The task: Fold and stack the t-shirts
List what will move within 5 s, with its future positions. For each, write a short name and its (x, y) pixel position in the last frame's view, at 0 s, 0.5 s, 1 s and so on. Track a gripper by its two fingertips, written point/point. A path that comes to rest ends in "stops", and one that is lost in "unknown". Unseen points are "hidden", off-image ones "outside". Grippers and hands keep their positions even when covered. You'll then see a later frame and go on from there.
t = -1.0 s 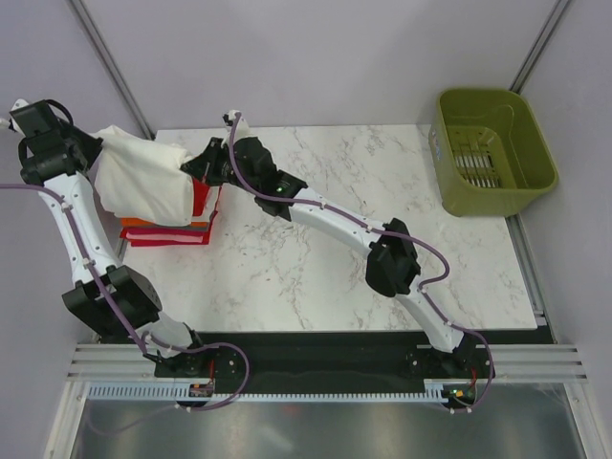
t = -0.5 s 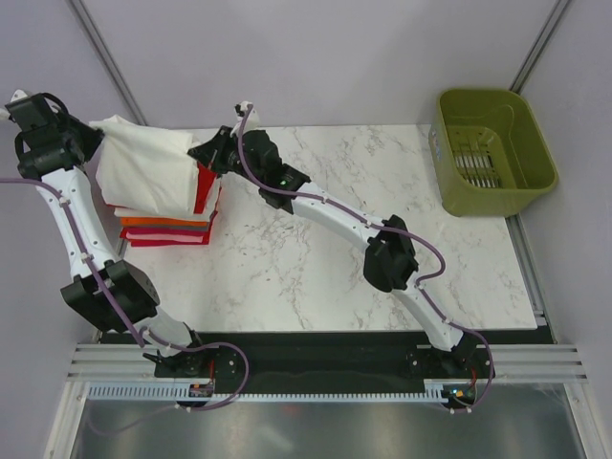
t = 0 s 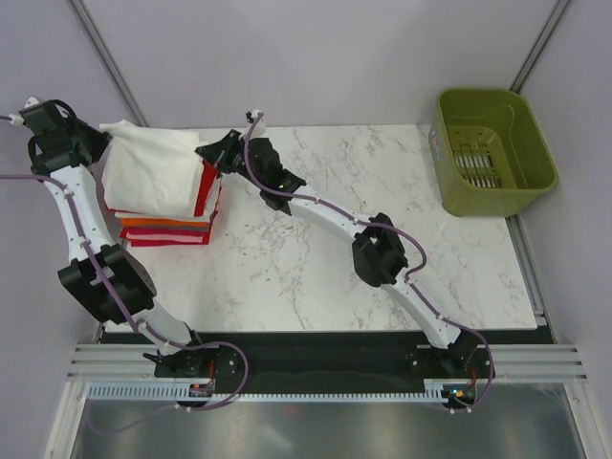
white folded t-shirt: (152, 171) (159, 174) (164, 178) stops
robot's left gripper: (108, 138)/(108, 138) (123, 139)/(123, 139) (120, 146)/(128, 131) (126, 147)/(130, 140) (133, 172)/(135, 168) (135, 181)/(136, 177) (126, 170)/(128, 164) (132, 171)/(133, 166) (137, 171)/(138, 167) (172, 146)/(173, 142) (240, 174)/(250, 168)
robot's right gripper: (199, 151)/(199, 151) (206, 156)/(208, 156) (208, 153)/(218, 156) (182, 162)/(182, 162) (182, 196)/(182, 196) (196, 208)/(196, 208) (221, 176)/(223, 178) (257, 180)/(258, 181) (268, 178)/(268, 178) (279, 179)/(281, 180) (358, 188)/(377, 190)

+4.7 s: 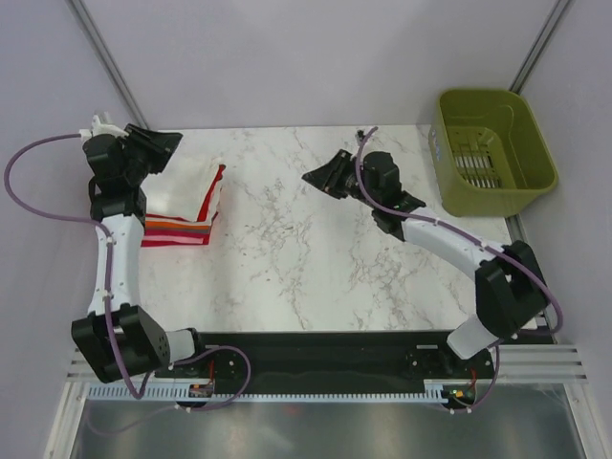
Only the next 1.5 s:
robot's left gripper: (179, 140)/(182, 135) (255, 206)/(276, 199) (265, 254)/(289, 258) (256, 262)/(279, 267)
robot's right gripper: (305, 176)/(309, 178) (371, 212)/(400, 214) (389, 254)/(417, 258) (388, 258)/(414, 263)

